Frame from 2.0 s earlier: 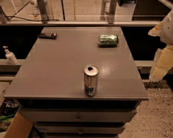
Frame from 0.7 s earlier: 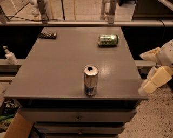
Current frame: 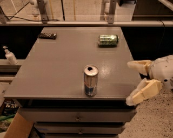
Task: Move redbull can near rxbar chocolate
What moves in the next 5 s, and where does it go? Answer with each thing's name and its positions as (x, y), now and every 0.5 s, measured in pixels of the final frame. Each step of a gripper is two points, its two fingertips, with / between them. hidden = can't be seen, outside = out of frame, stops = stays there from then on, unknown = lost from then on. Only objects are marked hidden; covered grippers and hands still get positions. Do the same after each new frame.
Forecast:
silver and blue Red Bull can: (91, 80) (91, 80) (91, 80) (91, 80) (91, 80) (91, 80) (89, 82) (90, 75) (91, 62) (89, 61) (83, 59)
robot gripper: (128, 102)/(128, 64) (126, 101)/(127, 63) (117, 101)/(121, 63) (104, 102)/(113, 65) (91, 103)/(106, 67) (80, 100)/(94, 69) (77, 88)/(84, 75) (79, 77)/(85, 66) (80, 62)/(87, 55) (78, 61)/(85, 54) (73, 58)/(79, 52)

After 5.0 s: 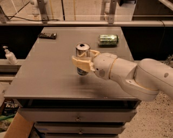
silver and blue Red Bull can: (83, 59) (72, 51) (61, 43) (59, 42) (56, 39) (52, 36) (49, 33) (46, 32) (44, 31) (41, 31) (40, 32)
robot gripper: (73, 58)/(79, 52) (62, 51)/(68, 44) (51, 42)/(58, 37) (50, 41)/(56, 35) (47, 38)/(53, 33) (44, 34)/(50, 30) (40, 31)/(46, 27) (38, 29)/(44, 26) (35, 28)/(41, 25) (33, 28)/(39, 25) (32, 29)/(39, 26)

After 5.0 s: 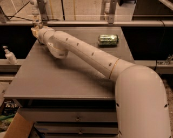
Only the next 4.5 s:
robot gripper: (32, 29)/(39, 26) (31, 30)/(42, 26) (27, 34)/(51, 25) (26, 37)/(55, 26) (28, 40)/(57, 27) (26, 44)/(58, 30) (23, 49)/(57, 32) (25, 55)/(58, 34) (28, 60)/(58, 36) (29, 63)/(59, 37)

